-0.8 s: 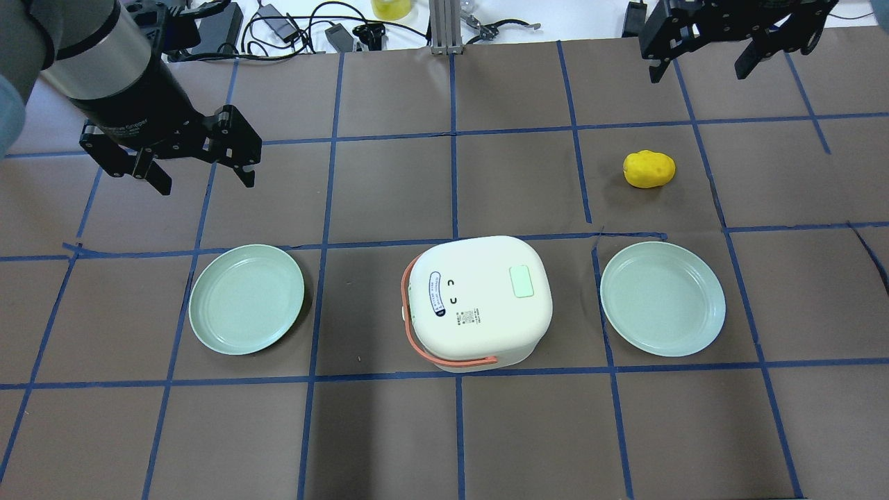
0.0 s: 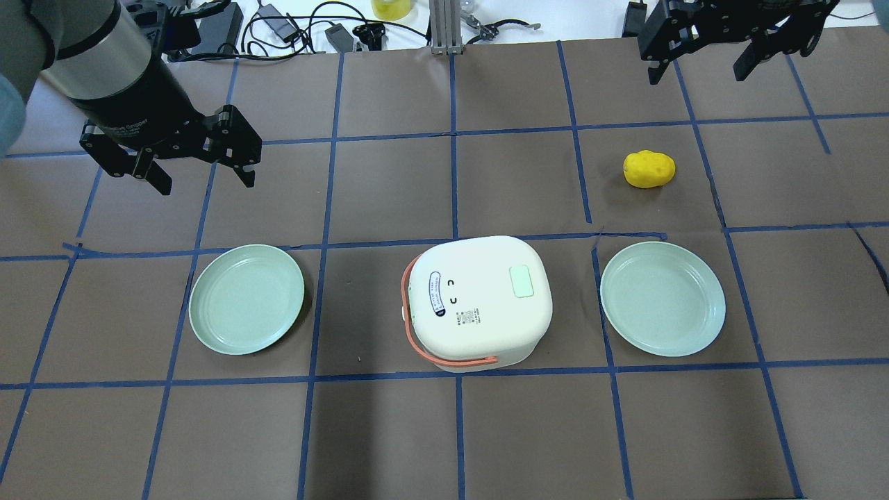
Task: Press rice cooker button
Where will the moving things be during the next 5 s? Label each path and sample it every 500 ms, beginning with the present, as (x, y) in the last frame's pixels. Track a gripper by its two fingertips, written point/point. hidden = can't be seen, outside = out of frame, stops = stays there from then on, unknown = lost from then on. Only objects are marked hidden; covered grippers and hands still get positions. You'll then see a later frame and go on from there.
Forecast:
robot's right gripper: (656, 77)/(736, 74) (655, 78)/(735, 75) (655, 79)/(736, 76) (656, 81)/(733, 78) (658, 83)/(729, 80) (638, 129)/(659, 128) (574, 212)/(574, 212) (535, 275)/(535, 275) (528, 278)/(528, 278) (524, 279)/(524, 279) (531, 237)/(572, 230)

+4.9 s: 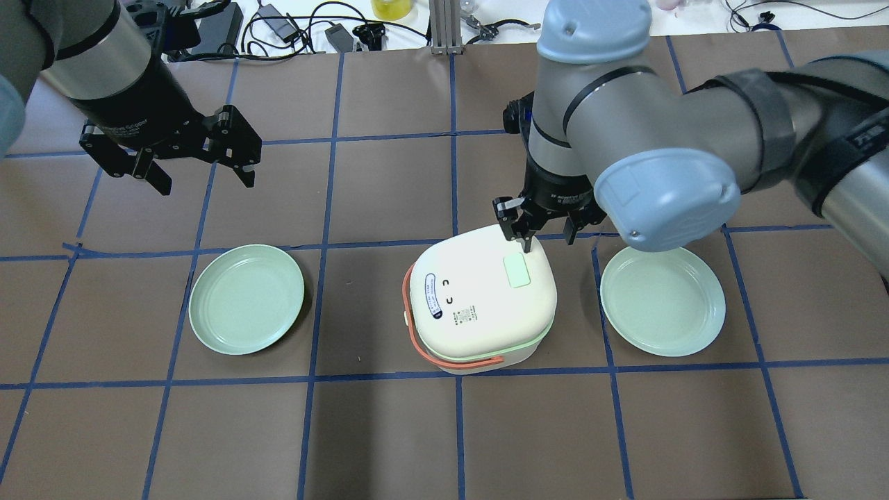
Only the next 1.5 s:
robot's right gripper: (530, 246)/(566, 239) (583, 147)/(658, 139) (640, 93)/(719, 91) (642, 97)/(722, 95)

